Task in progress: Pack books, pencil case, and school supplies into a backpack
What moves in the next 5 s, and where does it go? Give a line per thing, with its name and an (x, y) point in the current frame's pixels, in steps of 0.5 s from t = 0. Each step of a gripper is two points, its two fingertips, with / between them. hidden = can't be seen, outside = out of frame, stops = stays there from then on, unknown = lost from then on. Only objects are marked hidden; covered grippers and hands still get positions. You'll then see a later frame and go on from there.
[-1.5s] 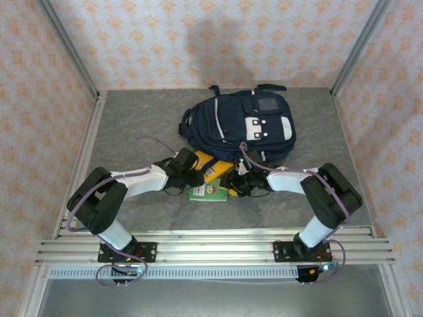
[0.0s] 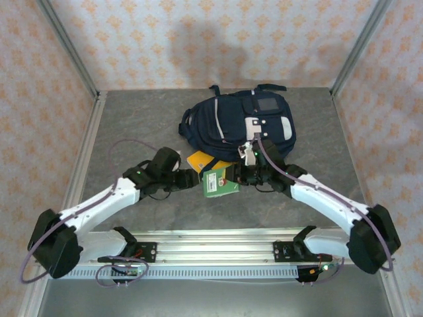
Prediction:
green book: (221, 182) (221, 173) (221, 165) (222, 163) (221, 163) (208, 157) (183, 158) (168, 169) (171, 175) (172, 173) (174, 163)
robot's left gripper: (188, 184)/(200, 182) (190, 170)/(201, 164) (200, 165)/(209, 156) (206, 165)/(214, 154) (214, 157)/(215, 156) (196, 147)/(197, 146) (162, 151)/(164, 150) (154, 167)/(155, 166) (158, 169)/(159, 168) (159, 168)/(161, 167) (162, 154)/(163, 153)
robot's right gripper: (220, 179)/(222, 179) (222, 169)/(223, 164) (219, 176)/(218, 173) (218, 174)/(217, 171) (219, 177)/(219, 174) (220, 185)/(222, 169) (217, 144)/(232, 129) (199, 117)/(219, 109) (202, 126)/(214, 121) (209, 124)/(209, 124) (233, 109)/(233, 109)

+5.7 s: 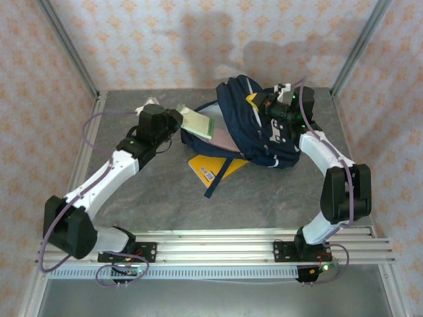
green book: (195, 122) (221, 118) (233, 121) hidden hidden hidden hidden hidden hidden hidden hidden
yellow book: (217, 164) (217, 164) (217, 164) (217, 164) (217, 164) (218, 164) (218, 164) (218, 164) (218, 164) (218, 164) (223, 171)
navy blue backpack: (242, 124) (240, 123) (238, 123) (238, 123) (243, 126) (262, 130) (276, 135) (280, 138) (280, 140) stops
pink pencil case: (225, 140) (221, 139) (222, 139) (223, 139) (225, 141) (242, 139) hidden hidden hidden hidden hidden
robot's left gripper: (182, 116)/(183, 115) (211, 112)/(213, 110) (234, 118)/(235, 117) (254, 124)/(262, 116) (240, 123)/(251, 115) (218, 133)/(230, 127) (201, 148)/(215, 143) (202, 146)/(217, 143) (210, 143)/(221, 142) (210, 150)/(221, 149) (212, 175)/(222, 173)
robot's right gripper: (245, 103)/(245, 103) (246, 101)/(246, 101) (246, 101)/(246, 101) (246, 100)/(246, 100) (255, 103)/(255, 103) (270, 101)/(270, 101) (271, 104)/(273, 105) (249, 116)/(255, 116) (233, 164)/(233, 164) (227, 164)/(227, 164) (231, 168)/(237, 168)

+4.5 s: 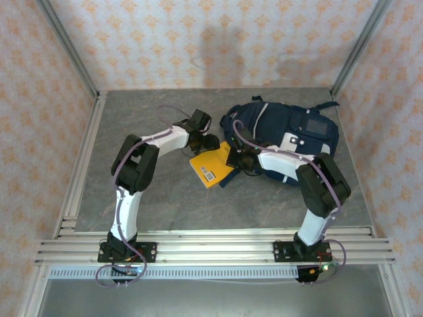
yellow book: (218, 164) (223, 171) (228, 179) (229, 184) (225, 185) (223, 187) stops
robot's left gripper: (210, 150)/(221, 149) (212, 175)/(223, 174) (210, 180)/(221, 179) (215, 175)/(226, 175) (212, 183)/(223, 182) (201, 192)/(212, 191) (203, 191)/(214, 190) (201, 189)/(212, 188) (202, 182)/(213, 181) (204, 183)/(212, 182) (209, 184)/(213, 183)
robot's right gripper: (227, 164)/(227, 164) (231, 168)/(237, 168) (240, 178)/(247, 177) (243, 184)/(251, 184) (232, 185)/(240, 185) (229, 184)/(238, 184) (228, 184)/(237, 185) (230, 187)/(239, 187) (233, 192)/(241, 194) (230, 191)/(237, 193) (226, 192)/(233, 193)

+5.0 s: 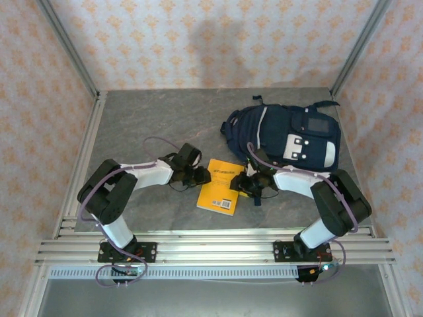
yellow book: (221, 187) (220, 186) (218, 185) (217, 183) (217, 177) (220, 176) (225, 178) (226, 166) (223, 160) (219, 156) (208, 154)
robot's left gripper: (209, 184)/(214, 183) (209, 183)/(212, 183) (209, 183)/(212, 182) (207, 180)/(210, 179) (213, 187)/(216, 187) (211, 191)/(214, 190) (210, 190)/(213, 190) (191, 167)/(202, 164) (193, 156)/(203, 145) (203, 157)/(210, 149) (201, 156)/(203, 154)
robot's right gripper: (227, 192)/(233, 193) (226, 187)/(233, 190) (226, 188)/(233, 192) (225, 186)/(230, 191) (219, 173)/(222, 176) (217, 174)/(222, 176) (222, 183)/(224, 183) (223, 177)/(225, 175) (224, 166)/(225, 162) (216, 167)/(217, 164) (215, 172)/(219, 160)

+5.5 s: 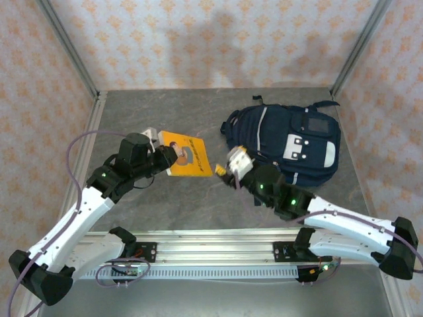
yellow book: (186, 155) (188, 166) (191, 167) (192, 168) (187, 166) (189, 162) (193, 157) (200, 145) (209, 135) (226, 134) hidden
navy blue backpack: (282, 143) (282, 143) (282, 143) (282, 143) (273, 148) (264, 149) (256, 148) (242, 145) (237, 145) stops
pink pencil case: hidden hidden hidden hidden hidden hidden (237, 174) (227, 169) (223, 169) stops
robot's left gripper: (177, 156)/(180, 155) (181, 165)/(183, 165) (184, 167)/(186, 166) (186, 167)/(188, 167) (181, 166)/(183, 166) (175, 162)/(178, 162) (181, 158)/(184, 157) (190, 144)/(192, 143) (201, 134)/(203, 133) (214, 135)/(216, 134) (238, 135)/(240, 134)
robot's right gripper: (215, 170)/(226, 153) (241, 122)/(258, 119) (242, 123)/(263, 124) (244, 130)/(255, 130) (236, 142)/(237, 141) (235, 141)/(235, 141) (240, 131)/(240, 131) (241, 122)/(241, 122) stops

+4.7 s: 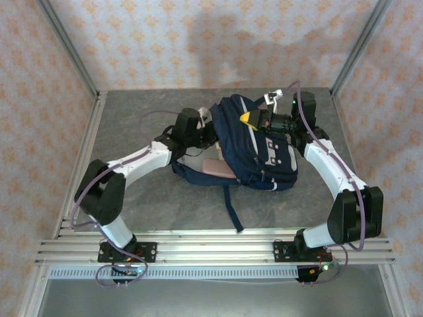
navy blue backpack: (237, 145) (238, 144) (241, 143) (246, 144) (252, 147) stops
robot's left gripper: (228, 135)/(230, 134) (237, 137)/(244, 133) (204, 130)/(214, 124) (199, 157)/(208, 155) (218, 180)/(228, 182) (226, 177)/(235, 180) (229, 178)/(230, 178) (224, 179)/(229, 182) (224, 181)/(224, 181) stops
robot's right gripper: (241, 123)/(241, 123) (241, 121)/(241, 121) (240, 119)/(240, 119) (222, 119)/(222, 119) (224, 122)/(224, 122) (224, 123)/(224, 123) (222, 124)/(222, 124) (221, 125)/(221, 125) (221, 125)/(223, 126) (238, 128)/(253, 130) (254, 178)/(264, 189)

